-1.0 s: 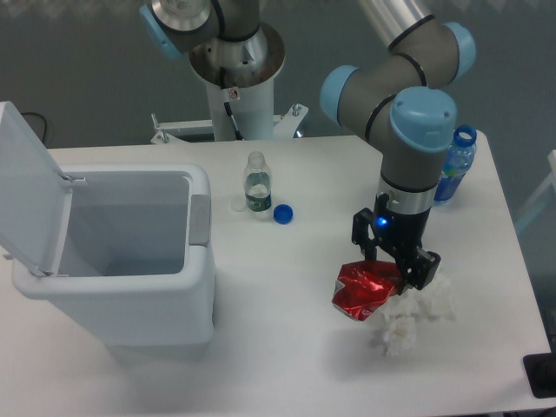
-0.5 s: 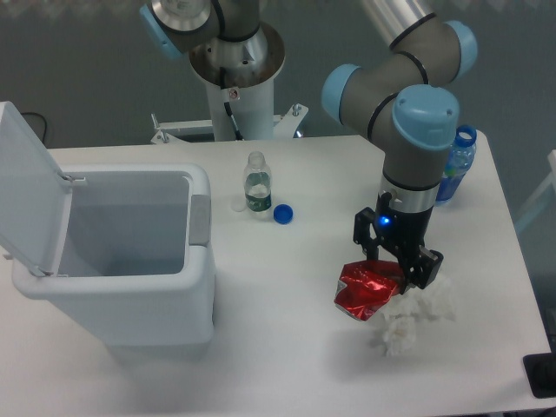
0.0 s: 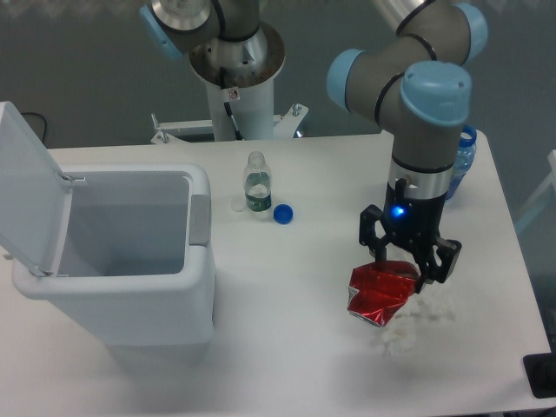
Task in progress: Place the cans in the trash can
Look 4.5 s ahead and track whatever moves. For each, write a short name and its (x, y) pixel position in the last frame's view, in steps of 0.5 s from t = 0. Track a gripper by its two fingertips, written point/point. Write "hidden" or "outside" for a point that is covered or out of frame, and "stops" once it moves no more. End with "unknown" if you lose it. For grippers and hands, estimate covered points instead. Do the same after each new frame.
crushed red can: (381, 292) (373, 293) (329, 274) (262, 252) (207, 226) (159, 204) (139, 205) (135, 215) (149, 242) (162, 268)
gripper: (418, 289)/(382, 271) (418, 293)/(375, 278) (371, 268)/(328, 254) (308, 251)/(266, 235) (256, 221)/(216, 203) (206, 209)/(170, 189) (185, 211)/(151, 188) (177, 213)/(140, 187) (179, 212)/(133, 179) (233, 209)/(180, 183)

